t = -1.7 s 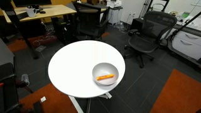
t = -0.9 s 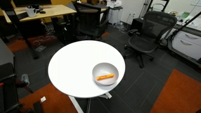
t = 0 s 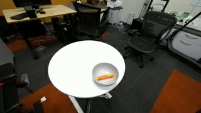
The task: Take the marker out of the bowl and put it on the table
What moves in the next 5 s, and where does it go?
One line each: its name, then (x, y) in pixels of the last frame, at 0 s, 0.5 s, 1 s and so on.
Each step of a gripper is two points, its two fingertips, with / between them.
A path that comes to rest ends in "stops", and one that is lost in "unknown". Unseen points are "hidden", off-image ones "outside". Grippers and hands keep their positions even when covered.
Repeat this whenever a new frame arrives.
gripper: (36, 17)/(32, 11) (66, 31)/(61, 23) (86, 48)/(80, 39) (95, 58)/(89, 48) (94, 58)/(89, 48) (97, 62)/(91, 52) (104, 69)/(99, 59) (107, 74)/(101, 63) (109, 77)/(104, 67) (109, 80)/(105, 70) (107, 83)/(103, 73)

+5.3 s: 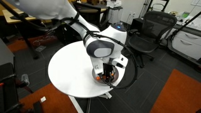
orange marker: (105, 77) (106, 76) (106, 71) (101, 65) (93, 61) (85, 57) (83, 58) (83, 63) stops
gripper: (107, 82)/(104, 75) (106, 79)/(105, 77) (108, 74)/(107, 71) (102, 65)/(101, 63) (92, 61)/(91, 59) (85, 58)/(84, 57) (84, 60)/(83, 59) (85, 62)/(83, 60) (87, 63)/(81, 57) (87, 63)/(81, 57) (86, 59)/(80, 53)

